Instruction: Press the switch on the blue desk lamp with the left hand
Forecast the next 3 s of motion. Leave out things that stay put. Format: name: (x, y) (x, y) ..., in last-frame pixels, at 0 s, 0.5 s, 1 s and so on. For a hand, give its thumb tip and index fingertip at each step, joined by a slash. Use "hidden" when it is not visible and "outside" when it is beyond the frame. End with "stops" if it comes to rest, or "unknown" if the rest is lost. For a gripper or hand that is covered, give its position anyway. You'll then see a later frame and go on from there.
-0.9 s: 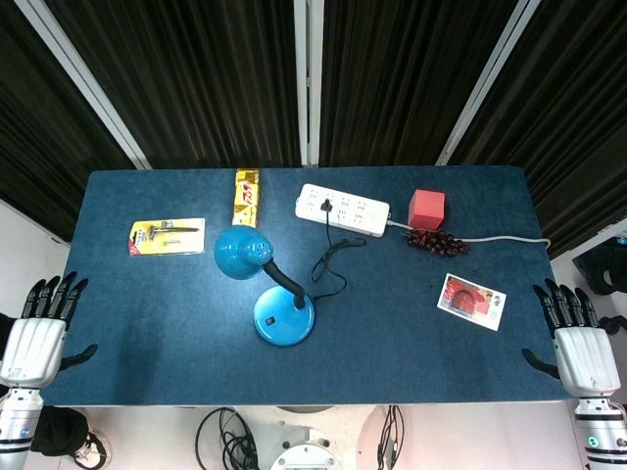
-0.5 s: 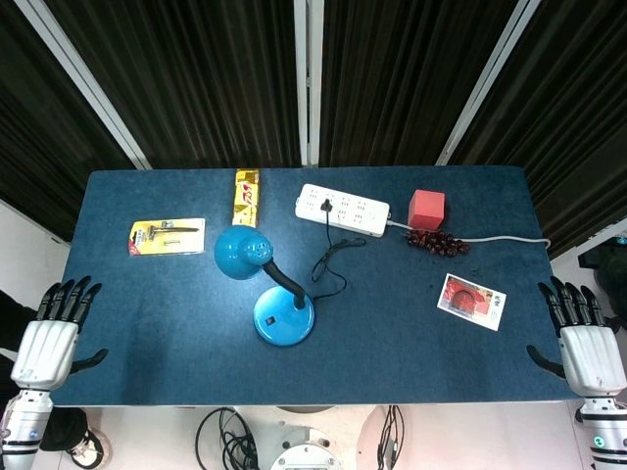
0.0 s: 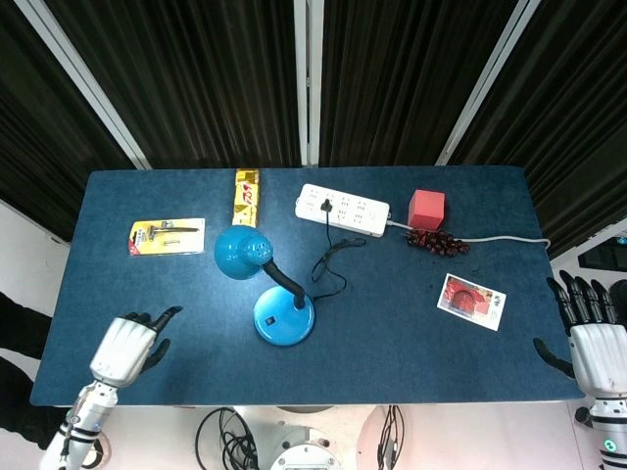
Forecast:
left hand: (168, 340)/(181, 308) (219, 349)/(238, 317) (243, 350)/(268, 320) (251, 347)/(273, 320) (251, 347)/(273, 320) (241, 343)/(262, 313) (204, 322)/(215, 283)
right hand: (535, 340)/(549, 279) (532, 350)/(543, 289) (531, 352)/(541, 292) (536, 352)/(547, 292) (537, 352)/(549, 291) (539, 351)/(551, 291) (543, 350)/(556, 289)

